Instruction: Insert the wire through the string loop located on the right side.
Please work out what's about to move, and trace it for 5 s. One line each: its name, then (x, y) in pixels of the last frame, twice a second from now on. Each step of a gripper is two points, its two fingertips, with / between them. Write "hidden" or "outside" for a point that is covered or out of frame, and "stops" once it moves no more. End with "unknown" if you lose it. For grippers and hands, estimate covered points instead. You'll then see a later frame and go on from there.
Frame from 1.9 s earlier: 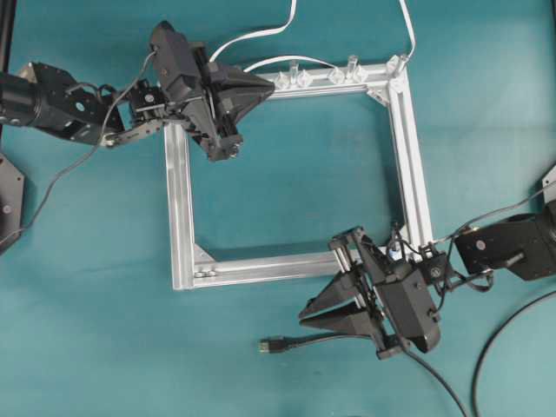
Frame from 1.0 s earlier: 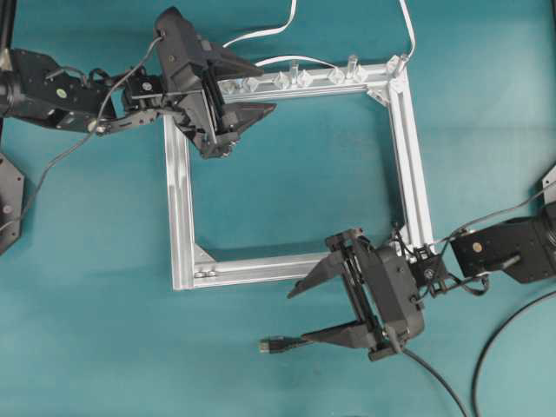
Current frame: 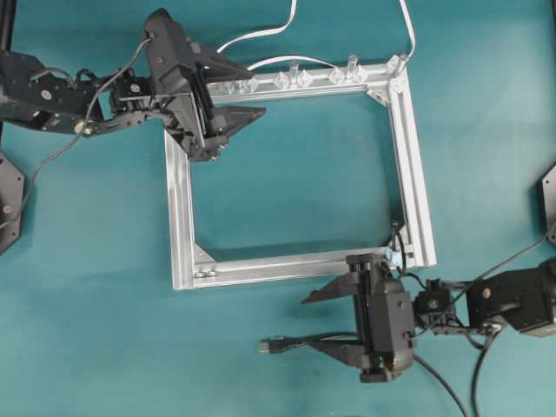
black USB cable: (420, 361) (420, 361) (420, 361) (420, 362) (420, 363) (422, 362) (427, 354) (431, 349) (432, 347) (455, 336) (491, 317)
robot's left gripper: (248, 70)/(265, 115) (249, 75)/(265, 120) (251, 80)/(266, 125) (253, 95)/(267, 141) (253, 95)/(266, 141) (253, 95)/(266, 142) (253, 96)/(266, 142) (253, 96)/(266, 142) (253, 96)/(266, 142) (251, 98)/(264, 144) (249, 101)/(262, 147)
robot's right gripper: (305, 349)/(302, 301) (298, 353)/(295, 306) (293, 368)/(289, 322) (293, 366)/(290, 324) (293, 354)/(292, 347) (291, 351)/(291, 344) (294, 346)/(293, 339) (299, 343)/(298, 336) (298, 340)/(297, 332) (323, 335)/(321, 328) (399, 313)/(397, 306)

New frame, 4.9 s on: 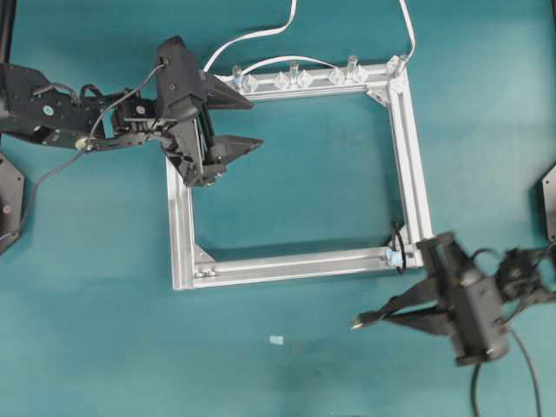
black USB cable: (489, 319) (499, 308) (507, 305) (505, 302) (502, 294) (502, 294) (502, 294) (503, 295) (505, 301) (504, 309) (499, 311)
robot's left gripper: (249, 101)/(262, 147) (250, 101)/(263, 146) (250, 101)/(264, 146) (254, 98)/(267, 144) (256, 97)/(269, 143) (257, 96)/(271, 142) (259, 99)/(272, 146) (261, 100)/(274, 147) (263, 107)/(275, 154) (265, 109)/(277, 157) (267, 117)/(277, 165)
robot's right gripper: (385, 320)/(382, 313) (443, 291)/(440, 283) (467, 279)/(464, 272) (463, 270)/(460, 263) (456, 249)/(455, 242) (456, 248)/(455, 241) (456, 248)/(455, 242) (454, 249)/(453, 242) (434, 250)/(433, 243) (414, 256)/(413, 249) (400, 261)/(400, 254)

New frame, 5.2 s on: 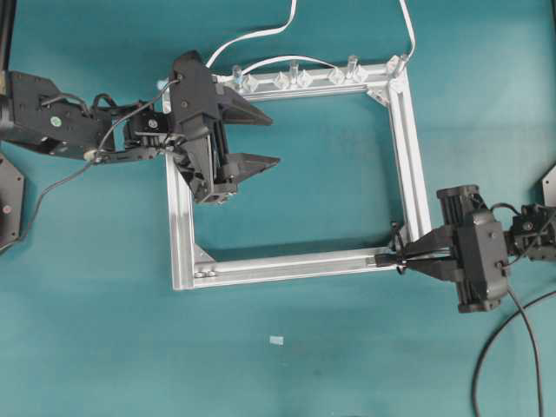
black USB cable: (497, 311) (497, 311) (497, 311) (497, 311) (497, 311) (497, 311) (497, 311) (496, 312) (496, 314) (491, 310) (467, 304)
robot's left gripper: (269, 118)/(279, 167) (294, 181)/(295, 232) (313, 238)/(308, 290) (335, 243)/(334, 294) (367, 251)/(369, 300) (385, 237)/(391, 285) (385, 255)/(387, 272) (385, 259)/(387, 275) (384, 263)/(386, 279) (377, 262)/(379, 279) (353, 258)/(354, 274)
robot's right gripper: (399, 262)/(398, 255) (399, 262)/(398, 255) (399, 262)/(398, 255) (399, 262)/(398, 255) (399, 262)/(398, 255) (399, 262)/(398, 255) (398, 261)/(398, 254) (402, 265)/(401, 258) (400, 271)/(399, 264) (420, 292)/(410, 240) (442, 286)/(430, 236)

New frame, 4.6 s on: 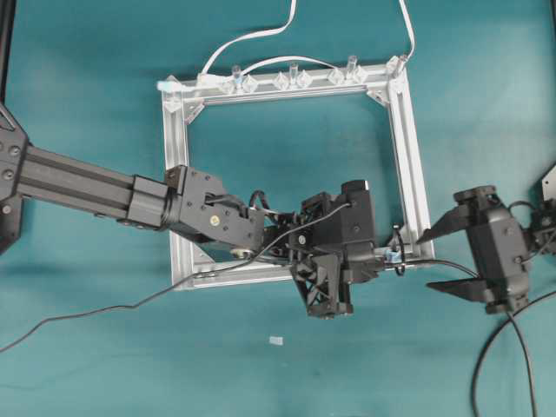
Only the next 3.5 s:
black USB cable: (490, 309) (462, 303) (434, 297) (407, 286) (390, 270) (390, 266) (395, 264) (395, 264)
robot's left gripper: (375, 262)/(377, 278) (342, 256)/(343, 273) (275, 247)/(277, 264) (203, 258)/(205, 275) (164, 270)/(165, 286) (147, 265)/(149, 284) (140, 247)/(145, 298) (155, 220)/(159, 274)
robot's right gripper: (427, 290)/(416, 239) (442, 286)/(430, 235) (442, 286)/(431, 235) (442, 286)/(430, 235) (442, 286)/(430, 235) (441, 286)/(430, 236) (440, 286)/(429, 236) (438, 259)/(430, 205)

